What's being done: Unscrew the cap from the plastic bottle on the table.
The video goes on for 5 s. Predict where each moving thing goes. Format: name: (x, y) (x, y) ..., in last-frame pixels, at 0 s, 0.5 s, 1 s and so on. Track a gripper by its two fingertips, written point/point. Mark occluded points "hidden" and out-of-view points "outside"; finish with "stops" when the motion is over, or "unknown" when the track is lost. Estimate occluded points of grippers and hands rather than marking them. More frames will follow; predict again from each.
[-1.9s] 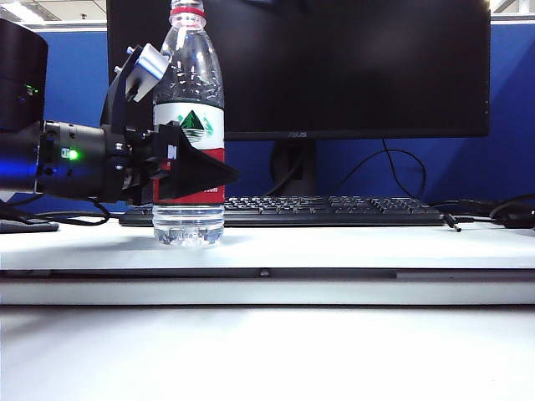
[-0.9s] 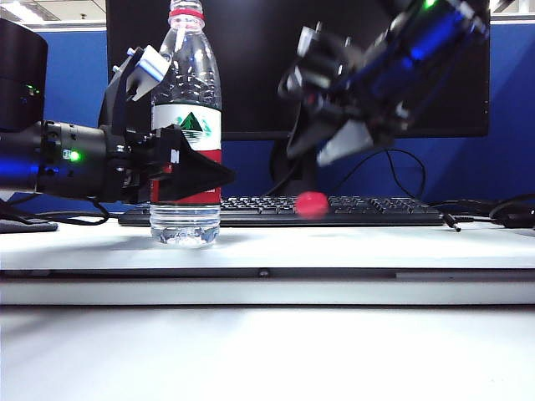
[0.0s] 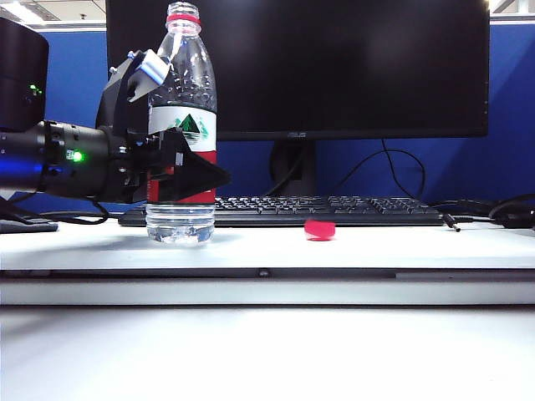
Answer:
left gripper: (230, 177)/(211, 180) (233, 179)/(210, 181) (233, 163)/(208, 167) (229, 137)/(204, 145) (210, 78)/(188, 93) (196, 28)/(176, 48) outside outside outside outside outside

